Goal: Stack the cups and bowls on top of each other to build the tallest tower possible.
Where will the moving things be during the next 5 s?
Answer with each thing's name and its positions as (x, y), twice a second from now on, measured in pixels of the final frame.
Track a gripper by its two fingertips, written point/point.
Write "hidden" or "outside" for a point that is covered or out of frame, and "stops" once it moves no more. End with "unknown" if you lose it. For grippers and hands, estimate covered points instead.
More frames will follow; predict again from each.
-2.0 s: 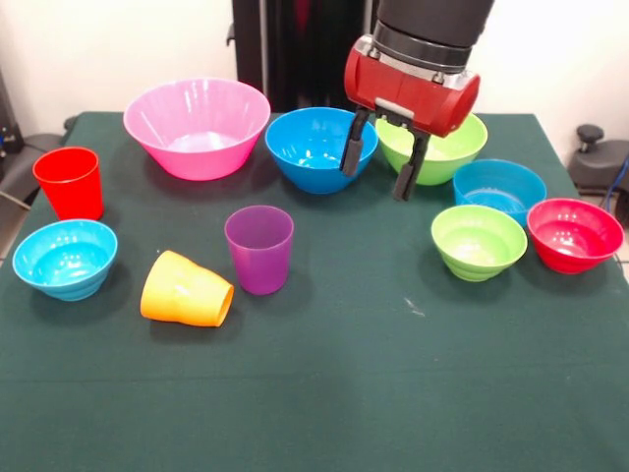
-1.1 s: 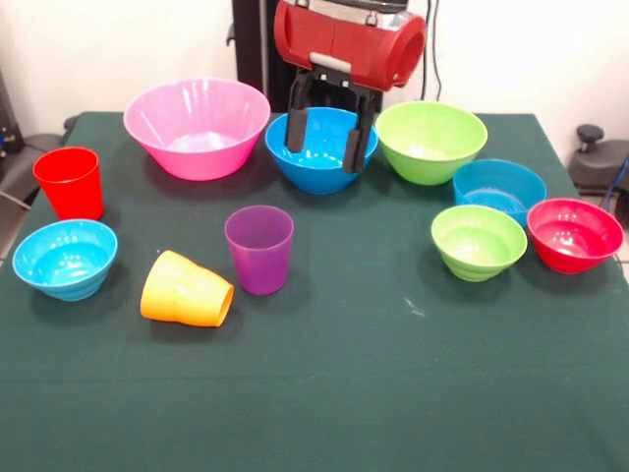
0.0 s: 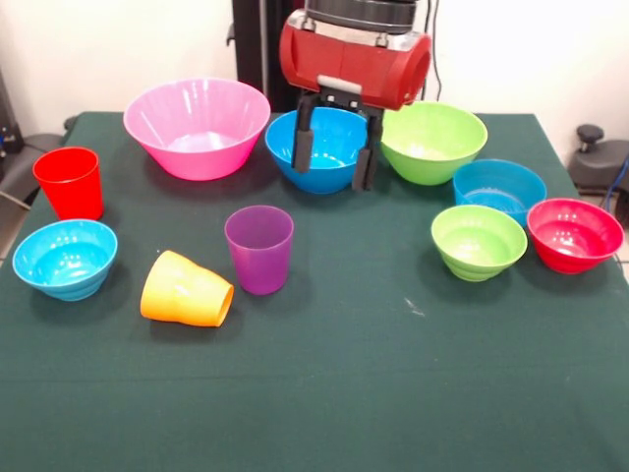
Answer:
gripper: (351, 187)/(306, 173) (372, 184)/(326, 171) (467, 172)/(418, 161) (530, 167)/(480, 158) (508, 183)/(461, 172) (453, 201)/(409, 189) (436, 215)/(394, 202) (419, 227)/(380, 214) (416, 231)/(378, 219) (421, 225)/(383, 213) (426, 213)/(386, 201)

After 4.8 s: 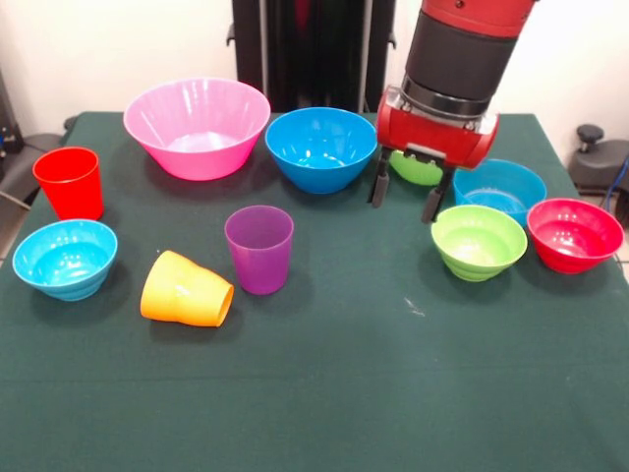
gripper: (424, 219)/(384, 207) (428, 212)/(387, 199) (443, 212)/(402, 200) (451, 219)/(411, 208) (448, 243)/(410, 233) (430, 262)/(396, 252) (426, 265)/(393, 255) (434, 261)/(400, 251) (453, 242)/(414, 231) (470, 224)/(428, 213) (482, 222)/(440, 211)

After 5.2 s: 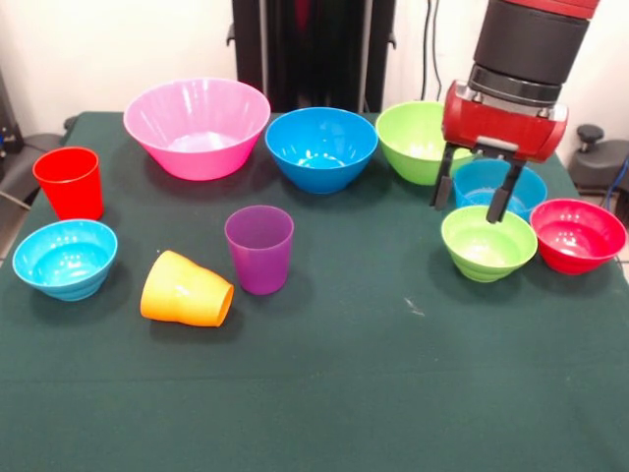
small green ribbed bowl: (488, 243) (488, 243) (488, 243) (488, 243) (488, 243) (488, 243) (489, 239) (493, 239) (506, 245) stops
gripper: (491, 220)/(449, 209) (517, 215)/(475, 206) (512, 208)/(472, 199) (472, 206)/(433, 196) (456, 211)/(419, 200) (447, 226)/(412, 216) (440, 239)/(406, 229) (442, 244)/(409, 235) (459, 240)/(426, 231) (476, 231)/(440, 222) (482, 227)/(445, 218)

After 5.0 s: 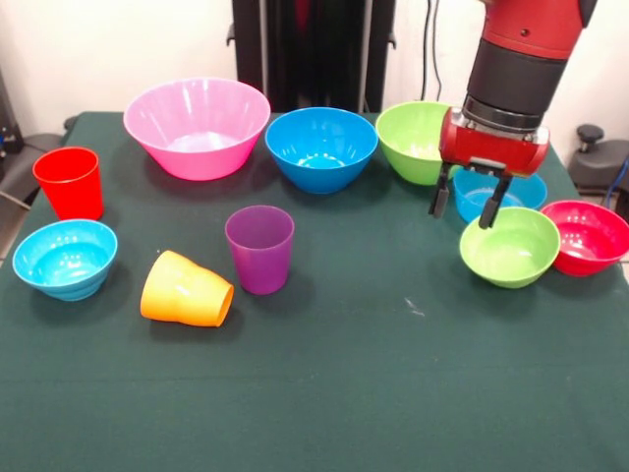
small green ribbed bowl: (510, 247) (510, 247) (506, 246) (488, 241) (494, 241) (508, 247) (521, 265) (521, 265) (521, 265) (520, 265) (511, 262)
gripper: (482, 227)/(446, 218) (480, 233)/(445, 224) (466, 245)/(433, 237) (461, 252)/(430, 244) (476, 250)/(445, 243) (495, 246)/(462, 237) (512, 244)/(477, 235) (516, 247)/(481, 239) (500, 253)/(465, 245) (484, 258)/(451, 249) (483, 259)/(450, 250)

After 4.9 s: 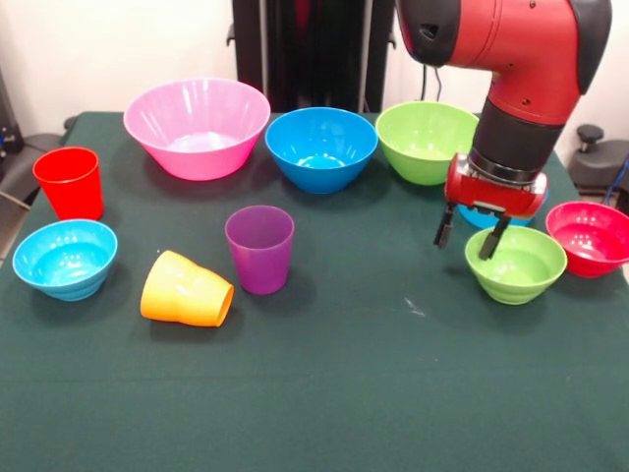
small green ribbed bowl: (515, 265) (496, 254) (500, 251) (502, 252) (509, 257) (508, 237) (509, 225) (507, 225) (449, 219) (350, 210) (328, 213)
gripper: (483, 258)/(450, 249) (478, 261)/(445, 252) (464, 259)/(455, 256) (464, 259)/(457, 257) (468, 259)/(463, 257) (480, 219)/(480, 219) (482, 188)/(482, 188) (480, 186)/(480, 186) (426, 181)/(426, 181) (308, 164)/(308, 164) (280, 168)/(280, 168)

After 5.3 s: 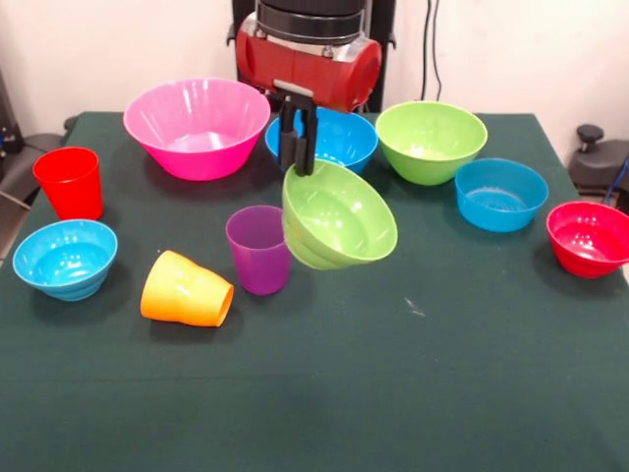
small green ribbed bowl: (337, 216) (348, 190) (332, 167) (286, 161) (275, 161) (295, 162) (309, 165) (307, 167) (315, 173) (319, 179) (314, 180)
gripper: (292, 172)/(292, 172) (307, 149)/(307, 149) (291, 121)/(291, 121) (246, 112)/(246, 112) (228, 114)/(228, 114) (254, 118)/(254, 118) (266, 122)/(266, 122) (264, 124)/(264, 124) (272, 130)/(272, 130) (279, 139)/(279, 139) (263, 139)/(263, 139)

